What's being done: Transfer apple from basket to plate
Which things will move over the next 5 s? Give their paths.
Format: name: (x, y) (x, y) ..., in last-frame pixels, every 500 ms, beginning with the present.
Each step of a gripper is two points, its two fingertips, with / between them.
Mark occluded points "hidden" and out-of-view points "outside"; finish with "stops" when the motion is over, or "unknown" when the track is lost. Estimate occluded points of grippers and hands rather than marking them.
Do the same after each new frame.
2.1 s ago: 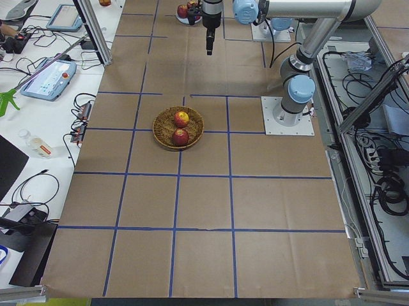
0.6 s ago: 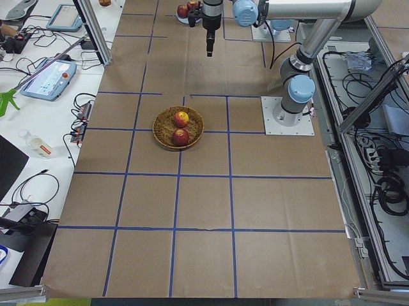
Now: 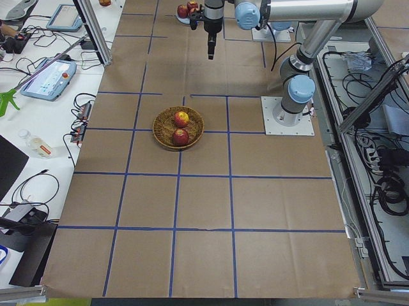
red-yellow apple: (181, 119) (181, 119) (181, 119) (181, 119) (181, 119) (181, 119) (180, 118) (178, 105) (180, 83) (184, 62) (186, 60)
robot's left gripper: (211, 60)/(212, 48) (208, 75)/(210, 62) (195, 94)/(199, 81) (183, 113)/(188, 100) (180, 122)/(184, 109) (179, 126)/(183, 113) (178, 126)/(182, 115) (176, 117)/(178, 109) (175, 85)/(177, 78) (184, 65)/(184, 59) (188, 62)/(189, 56)

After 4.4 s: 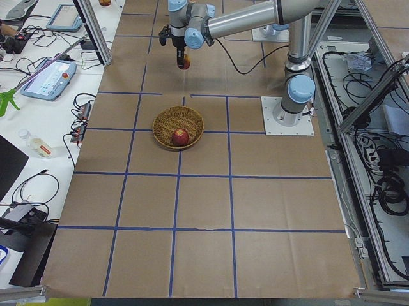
robot's left gripper: (182, 68)/(183, 61) (188, 62)/(188, 55) (187, 63)/(187, 57) (187, 64)/(187, 57) (186, 60)/(185, 49) (190, 51)/(190, 39) (203, 51)/(204, 38) (209, 49)/(210, 36) stops
robot's right gripper: outside outside outside outside outside outside outside (198, 6)/outside (192, 28)/(194, 19) (187, 49)/(190, 40) (187, 61)/(189, 52)

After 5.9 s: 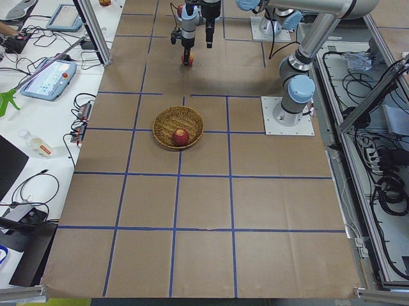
red-yellow apple: (187, 58) (185, 55) hidden hidden hidden hidden (190, 1) stops
robot's right gripper: (187, 65)/(189, 57) (186, 64)/(188, 58) (184, 47)/(185, 41) (186, 16)/(187, 10) outside outside (192, 5)/(191, 0) (192, 6)/(191, 1) (192, 2)/outside outside outside

